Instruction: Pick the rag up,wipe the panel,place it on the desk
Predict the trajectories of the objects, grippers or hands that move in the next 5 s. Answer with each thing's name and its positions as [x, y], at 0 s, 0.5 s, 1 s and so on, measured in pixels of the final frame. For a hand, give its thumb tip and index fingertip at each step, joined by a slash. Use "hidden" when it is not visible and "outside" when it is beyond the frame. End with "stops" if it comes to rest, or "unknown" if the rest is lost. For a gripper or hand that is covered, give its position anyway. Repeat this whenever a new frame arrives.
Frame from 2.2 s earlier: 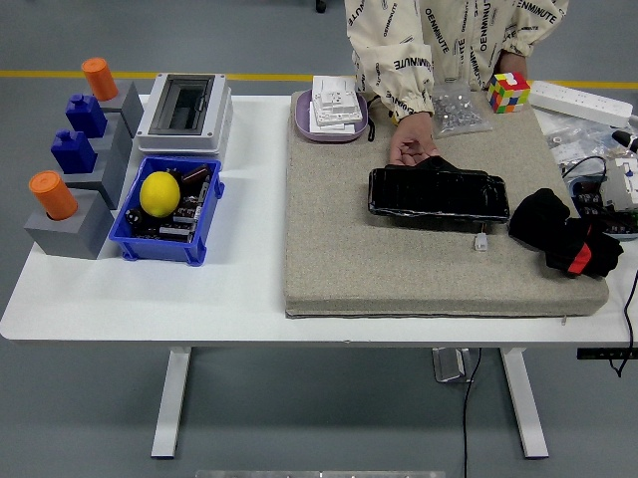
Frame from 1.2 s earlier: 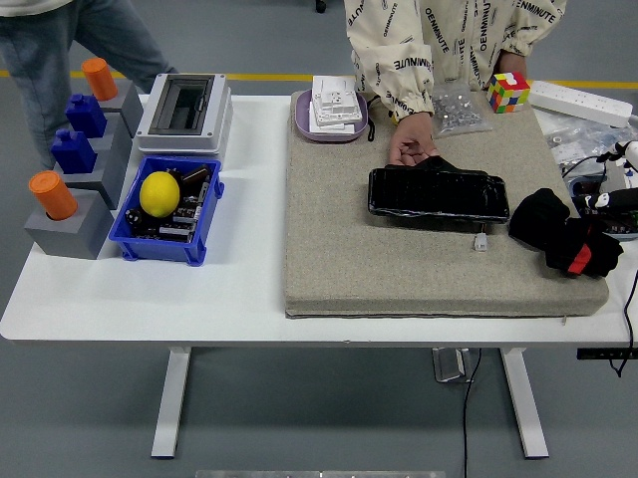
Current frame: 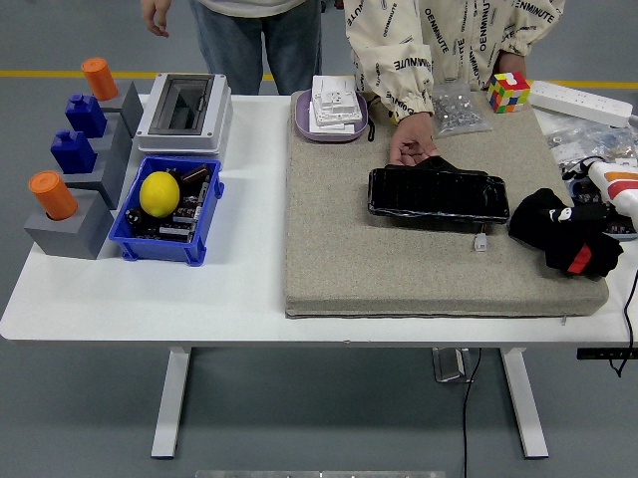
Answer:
robot hand: [542, 215]/[563, 177] [529, 221]/[553, 186] [524, 228]/[554, 194] [523, 229]/[553, 196] [522, 231]/[552, 197] [526, 237]/[555, 200] [529, 240]/[557, 203] [533, 244]/[559, 206] stops
left hand of person in jeans: [163, 28]/[167, 37] [199, 63]/[204, 75] [235, 79]/[229, 94] [259, 92]/[257, 105] [261, 93]/[260, 107] [262, 93]/[260, 107] [150, 80]/[136, 79] [143, 93]/[130, 102] [149, 98]/[137, 110] stops
right hand of person in jeans: [336, 3]/[340, 9] [308, 71]/[310, 82] [319, 93]/[332, 107] [317, 99]/[328, 113] stops

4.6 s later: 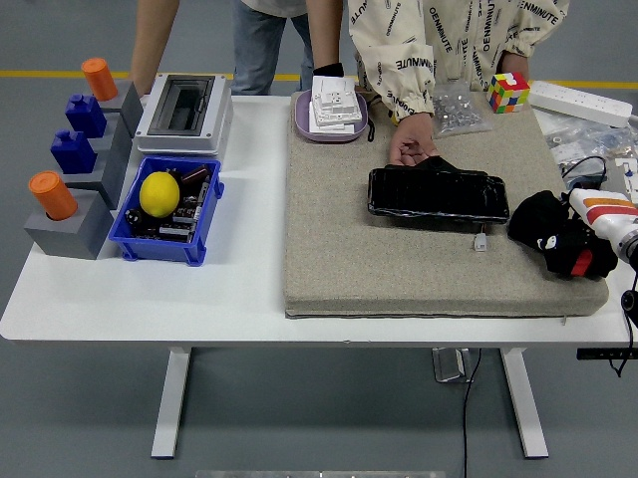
black rag with red stripe: [562, 235] [562, 238] [563, 240] [567, 238] [571, 236] [577, 228] [580, 210] [575, 203] [566, 201] [556, 189] [542, 194]
glossy black panel: [439, 194] [439, 194] [439, 194] [439, 194] [439, 194] [439, 195] [439, 201] [441, 206] stops
robot hand: [533, 240]/[557, 205] [535, 241]/[557, 207] [539, 241]/[558, 209] [544, 241]/[559, 209] [549, 240]/[563, 207] [556, 233]/[568, 199] [560, 215]/[571, 180] [555, 209]/[566, 173] [546, 208]/[556, 171] [535, 196]/[544, 159] [520, 201]/[528, 164]
left hand of person in jeans: [149, 98]/[137, 110] [149, 98]/[137, 110] [149, 98]/[137, 110] [149, 98]/[137, 110] [149, 98]/[137, 110] [149, 98]/[137, 110] [146, 103]/[134, 115] [145, 106]/[133, 118] [132, 102]/[113, 103] [155, 26]/[146, 32] outside
right hand of person in jeans: [317, 99]/[328, 113] [317, 99]/[328, 113] [317, 99]/[328, 113] [317, 99]/[328, 113] [317, 99]/[328, 113] [317, 99]/[328, 113] [317, 104]/[328, 118] [318, 107]/[329, 121] [318, 106]/[329, 120] [273, 72]/[281, 86] [234, 29]/[236, 40]

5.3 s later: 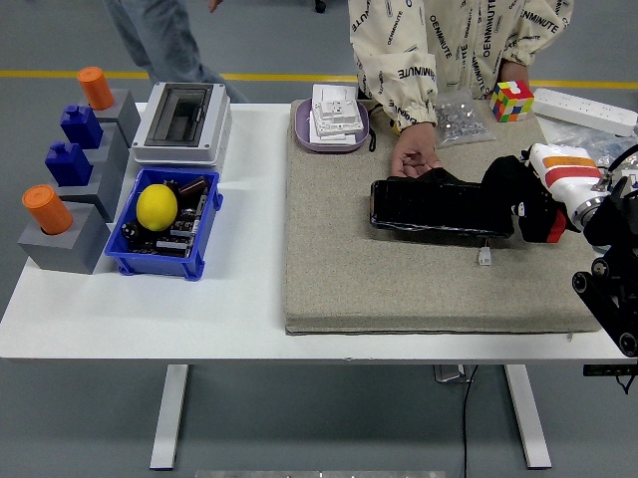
black rag with red stripe: [532, 200] [520, 199] [504, 200] [475, 201] [432, 205] [403, 209] [405, 206] [438, 205] [496, 205] [531, 211] [522, 207]
robot hand: [510, 207]/[518, 170] [498, 207]/[506, 169] [480, 209]/[487, 171] [451, 211]/[457, 173] [409, 216]/[411, 177] [380, 221]/[381, 182] [382, 219]/[384, 180] [416, 217]/[421, 179] [472, 215]/[480, 179] [506, 221]/[516, 185] [496, 217]/[506, 181]

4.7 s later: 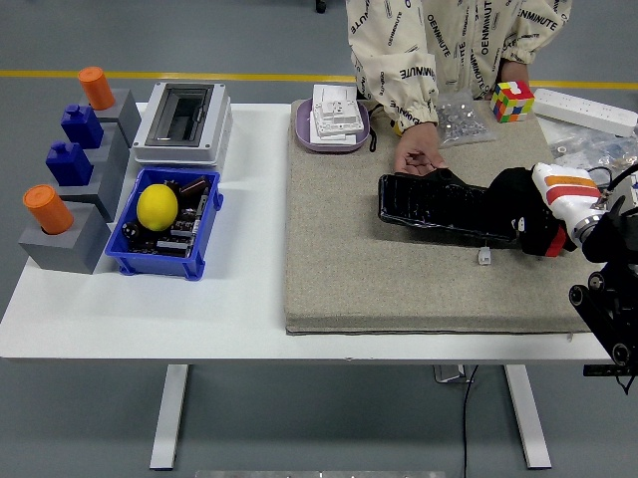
black rag with red stripe: [536, 212] [513, 204] [474, 201] [428, 204] [408, 207] [419, 209] [480, 204] [537, 203] [547, 198] [504, 195] [454, 196]
robot hand: [510, 222]/[521, 186] [487, 214]/[496, 178] [449, 213]/[455, 175] [404, 217]/[405, 178] [385, 222]/[384, 182] [396, 223]/[396, 184] [454, 216]/[458, 179] [513, 217]/[517, 178] [525, 211]/[530, 172] [482, 209]/[484, 169] [432, 210]/[430, 170]
right hand of person in printed jacket: [502, 94]/[511, 107] [503, 94]/[512, 107] [505, 94]/[513, 107] [506, 92]/[514, 105] [538, 97]/[554, 103] [566, 111]/[590, 102] [563, 115]/[587, 102] [570, 100]/[591, 105] [572, 94]/[593, 105] stops

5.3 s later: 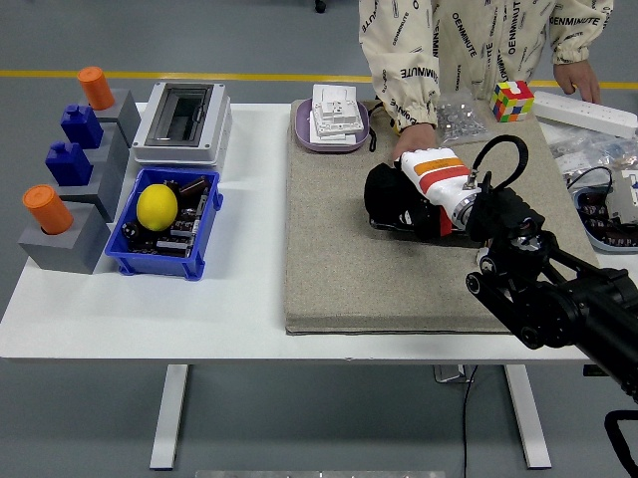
black rag with red stripe: [418, 200] [385, 209] [419, 207] [483, 203] [544, 206] [572, 210] [576, 214] [578, 214] [579, 214] [571, 222] [571, 225]
robot hand: [398, 215]/[391, 175] [367, 226]/[357, 185] [399, 222]/[394, 183] [461, 217]/[459, 179] [521, 221]/[523, 183] [552, 225]/[554, 186] [556, 227]/[559, 189] [557, 227]/[563, 188] [557, 224]/[566, 187] [546, 223]/[563, 190] [536, 217]/[563, 191]

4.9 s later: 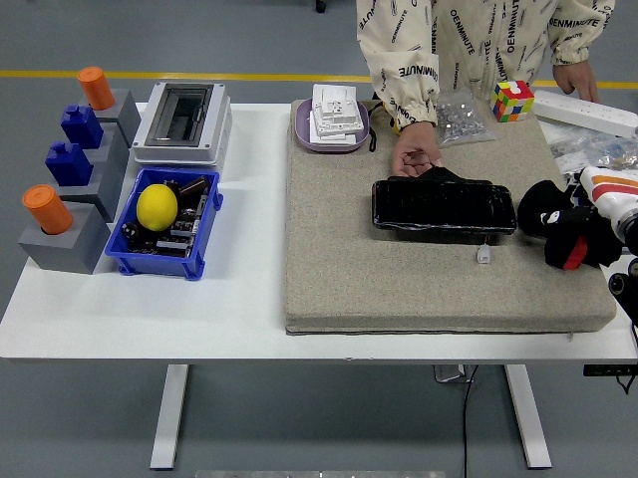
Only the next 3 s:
robot hand: [534, 218]/[562, 192] [542, 211]/[568, 188] [546, 207]/[571, 185] [545, 202]/[570, 184] [553, 184]/[582, 155] [558, 146]/[594, 111] [558, 117]/[591, 82]

